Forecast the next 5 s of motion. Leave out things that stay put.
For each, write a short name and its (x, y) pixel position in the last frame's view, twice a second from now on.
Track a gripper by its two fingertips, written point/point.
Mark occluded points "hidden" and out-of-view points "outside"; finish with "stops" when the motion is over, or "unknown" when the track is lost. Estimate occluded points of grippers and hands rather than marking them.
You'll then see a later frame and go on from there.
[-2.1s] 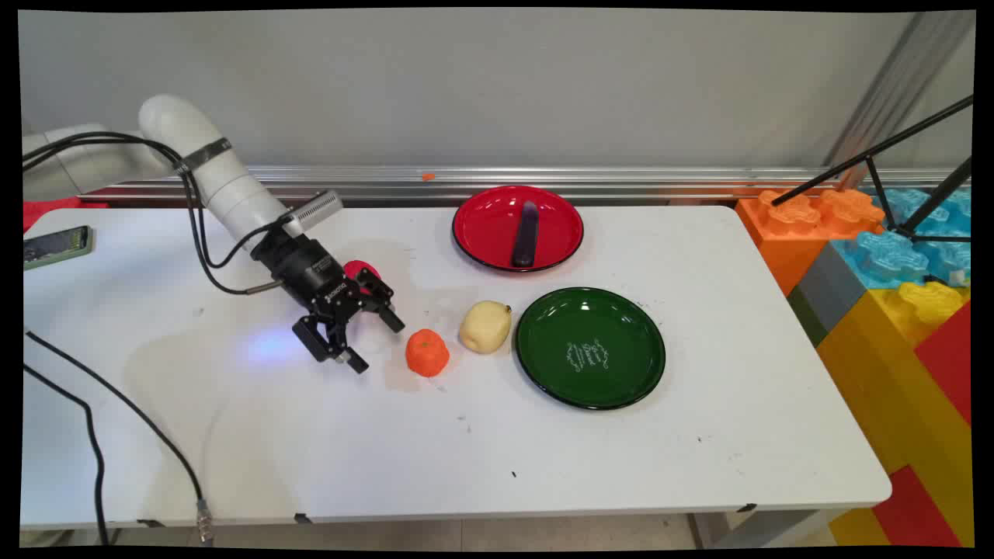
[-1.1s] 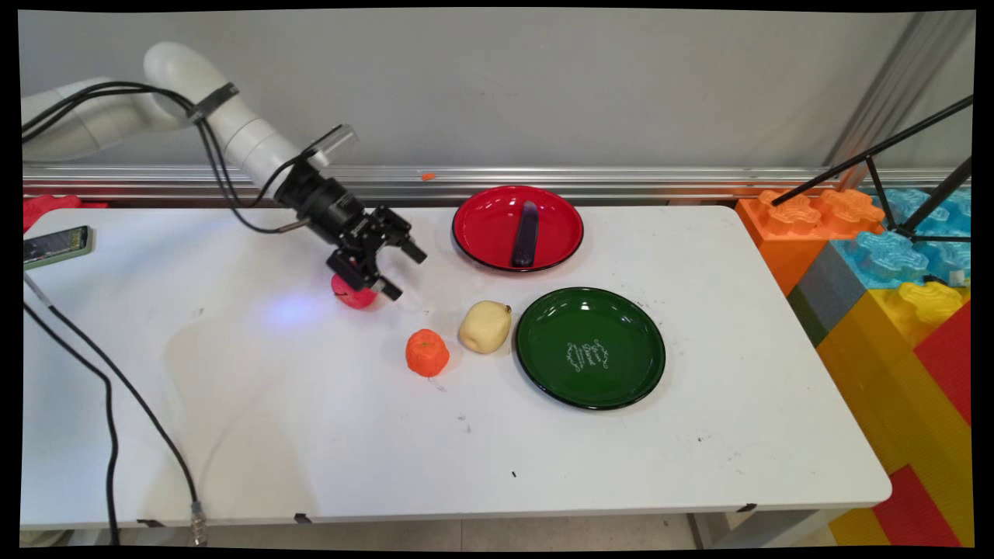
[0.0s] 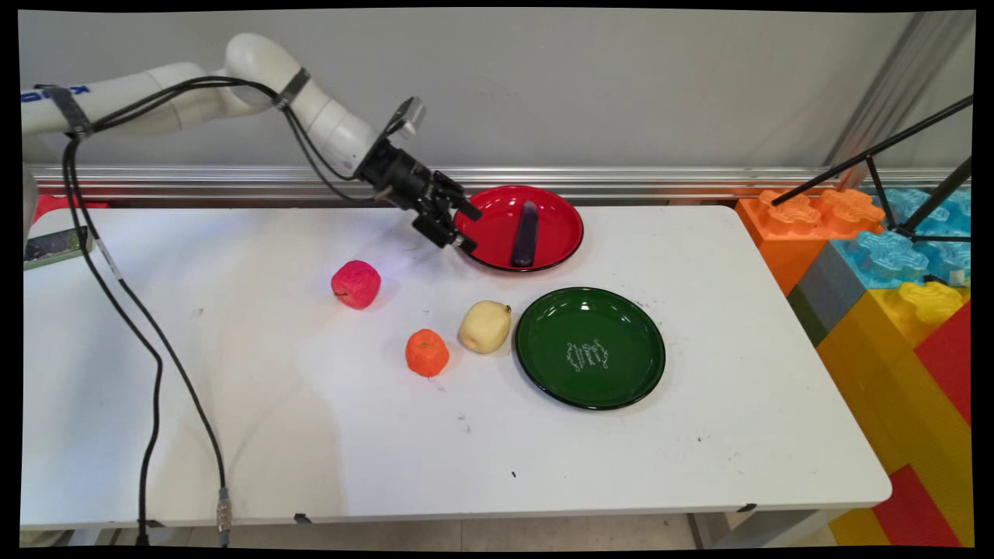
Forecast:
black robot gripper: (471, 248)/(477, 216) (490, 253)/(492, 222) (509, 257)/(507, 228) (519, 248)/(513, 236) (525, 243)/(518, 239) (526, 243)/(519, 241) (526, 244)/(520, 244) (532, 246)/(525, 246) (537, 246)/(531, 246) (535, 239)/(528, 240) (525, 234)/(519, 236)

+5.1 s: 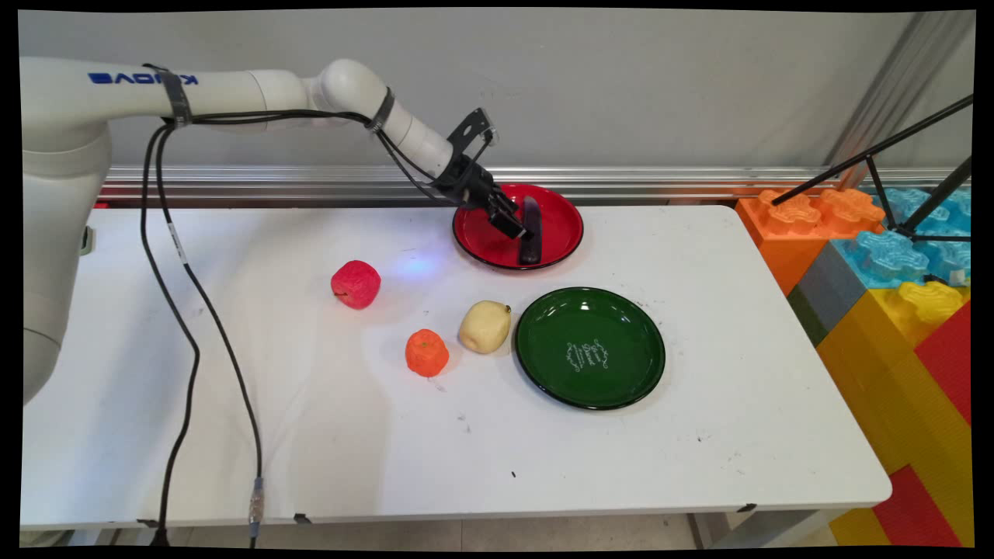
black robot gripper: (523, 233)/(517, 236) (523, 233)/(517, 235) (530, 222)/(524, 225) (533, 219)/(526, 220) (537, 227)/(523, 220) (546, 232)/(523, 221) (554, 234)/(523, 225) (557, 236)/(523, 227) (555, 238)/(523, 229) (550, 239)/(523, 230) (542, 237)/(523, 229)

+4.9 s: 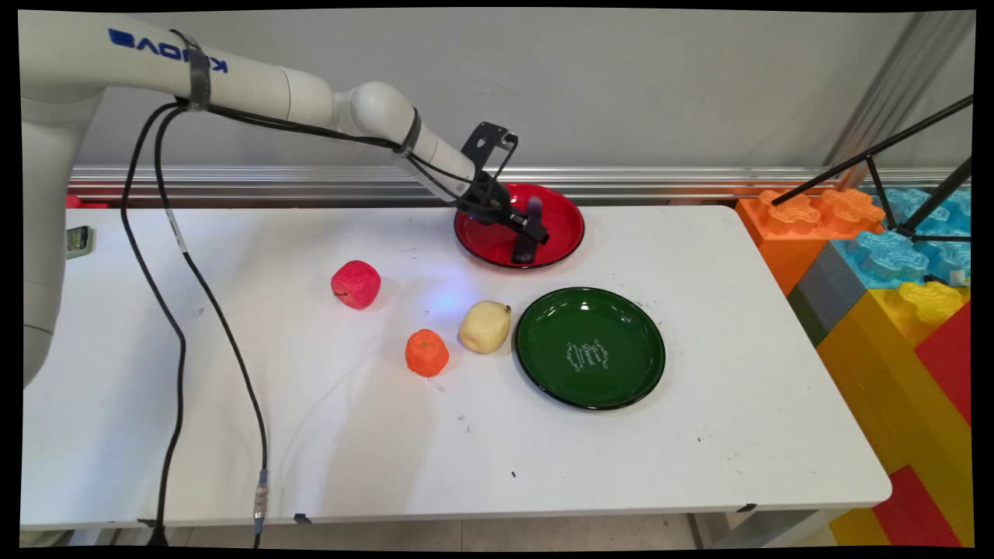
purple eggplant: (528, 230) (531, 229) (527, 224) (519, 217) (517, 210) (513, 210) (487, 237) (450, 278) (419, 320) (400, 353) (393, 373)
black robot gripper: (545, 239)/(523, 230) (535, 232)/(523, 228) (528, 225)/(517, 222) (517, 221)/(510, 215) (511, 217)/(506, 208) (499, 221)/(497, 207) (467, 250)/(468, 233) (424, 292)/(430, 273) (384, 331)/(395, 309) (364, 362)/(379, 340) (357, 384)/(374, 361)

